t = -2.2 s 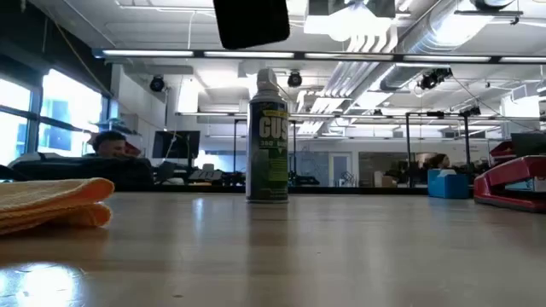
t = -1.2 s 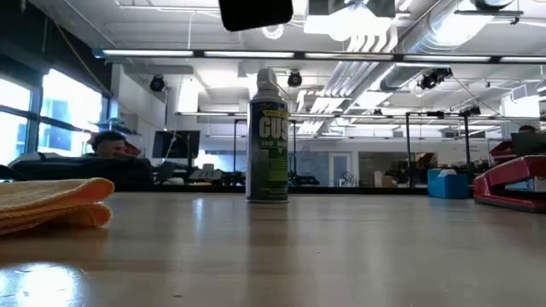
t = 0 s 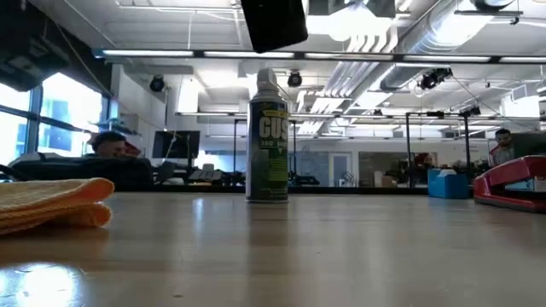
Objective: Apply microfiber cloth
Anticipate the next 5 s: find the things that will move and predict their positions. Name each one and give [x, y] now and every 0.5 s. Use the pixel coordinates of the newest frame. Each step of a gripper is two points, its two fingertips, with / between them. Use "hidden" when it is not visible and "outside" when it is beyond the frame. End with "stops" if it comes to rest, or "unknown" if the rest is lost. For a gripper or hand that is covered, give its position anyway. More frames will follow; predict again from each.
orange microfiber cloth: [49, 205] [49, 204] [48, 203] hidden hidden hidden hidden [230, 3] hidden [241, 7] [251, 7]
black smartphone: [275, 19] [278, 22] [282, 26] [282, 26] [281, 23] [272, 17] hidden hidden [226, 14] hidden [249, 12]

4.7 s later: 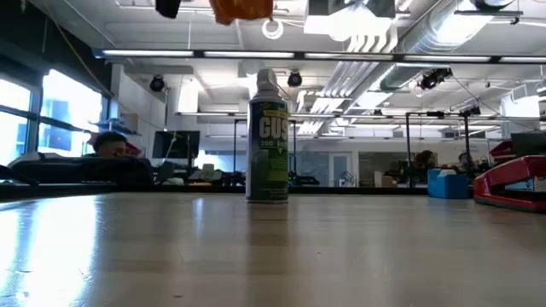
orange microfiber cloth: [241, 7] [254, 7] hidden [285, 12] [293, 10] [302, 9] [313, 39] [317, 43] [309, 14] [277, 0] hidden
black smartphone: hidden [250, 10] [252, 3] hidden hidden [271, 7] [280, 21] [277, 21] [277, 10] [278, 7] [270, 5]
left gripper: outside outside outside outside outside outside [309, 17]/[300, 24] [299, 3]/[290, 12] outside outside outside

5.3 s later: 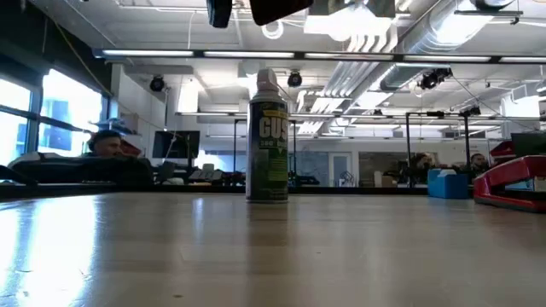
orange microfiber cloth: hidden [294, 44] [291, 28] [288, 11] [275, 1] hidden hidden hidden hidden [265, 13] [247, 4]
black smartphone: [278, 8] [264, 17] [271, 12] [277, 7] [278, 2] hidden [277, 0] [283, 0] [295, 0] hidden hidden

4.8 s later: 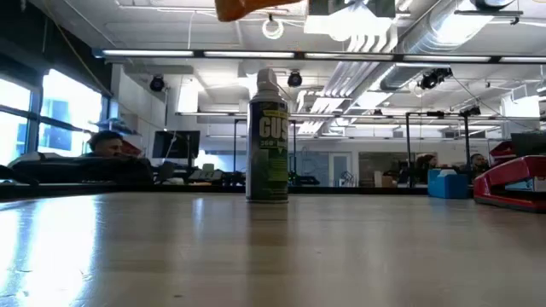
orange microfiber cloth: [247, 4] hidden hidden hidden hidden [174, 9] [169, 31] [172, 47] [177, 54] [188, 87] [195, 123]
black smartphone: hidden hidden hidden hidden hidden [260, 77] [247, 101] [208, 120] [155, 123] [113, 130] [83, 136]
left gripper: outside outside outside outside outside outside [148, 38]/[152, 31] [156, 49]/[159, 42] [168, 69]/[172, 60] [177, 94]/[181, 85] [183, 117]/[187, 108]
right gripper: outside outside outside outside outside [260, 55]/[277, 60] [247, 77]/[264, 83] [210, 93]/[226, 102] [163, 94]/[176, 108] [126, 100]/[139, 116] [100, 107]/[112, 124]

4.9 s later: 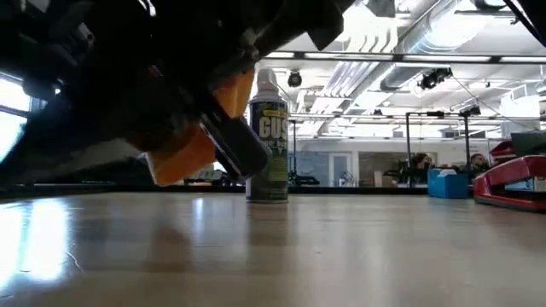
orange microfiber cloth: [198, 119] [184, 140] [194, 90] [164, 107] [41, 111] [53, 104] [76, 118] [130, 120] [207, 157] [134, 139] [209, 77]
black smartphone: [81, 136] [94, 136] [98, 128] [94, 132] [101, 118] [115, 128] [95, 127] [140, 157] [84, 128] [89, 121] [75, 115]
left gripper: [183, 115]/[188, 107] [181, 125]/[186, 115] [174, 86]/[179, 77] [147, 106]/[152, 96] [56, 72]/[63, 64] [77, 73]/[84, 62] [82, 96]/[89, 85] [137, 96]/[142, 88] [171, 132]/[180, 123] [133, 123]/[140, 112] [183, 73]/[188, 65]
right gripper: [98, 107]/[111, 124] [107, 109]/[120, 124] [111, 98]/[124, 115] [107, 102]/[120, 119] [115, 87]/[128, 104] [126, 98]/[139, 115] [110, 96]/[123, 113] [148, 123]/[163, 136] [98, 98]/[111, 115] [104, 92]/[117, 109] [90, 87]/[101, 104]

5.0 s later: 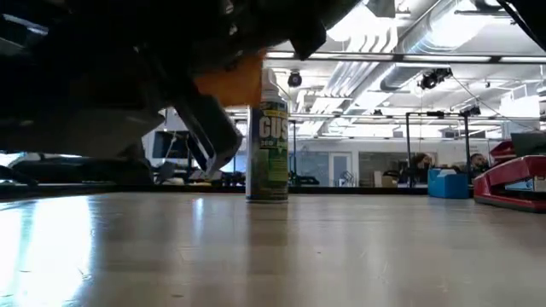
orange microfiber cloth: [209, 77] [189, 111] [194, 90] [188, 88] [180, 91] [172, 95] [117, 89] [87, 61] [114, 19] [161, 32] [192, 60]
black smartphone: [75, 115] [68, 118] [72, 113] [71, 117] [70, 123] [69, 128] [68, 133] [93, 96] [130, 37] [142, 57] [160, 85]
left gripper: [183, 72]/[188, 64] [175, 98]/[181, 90] [178, 84]/[184, 75] [175, 83]/[180, 75] [169, 86]/[174, 78] [163, 89]/[168, 80] [114, 74]/[120, 66] [87, 43]/[94, 35] [109, 14]/[115, 7] [147, 27]/[151, 19] [175, 49]/[179, 41]
right gripper: [90, 87]/[101, 104] [85, 90]/[96, 107] [89, 86]/[100, 103] [88, 89]/[100, 106] [87, 93]/[99, 110] [86, 97]/[97, 114] [85, 101]/[97, 118] [99, 64]/[110, 75] [121, 5]/[132, 8] [136, 24]/[147, 26] [154, 47]/[165, 49]

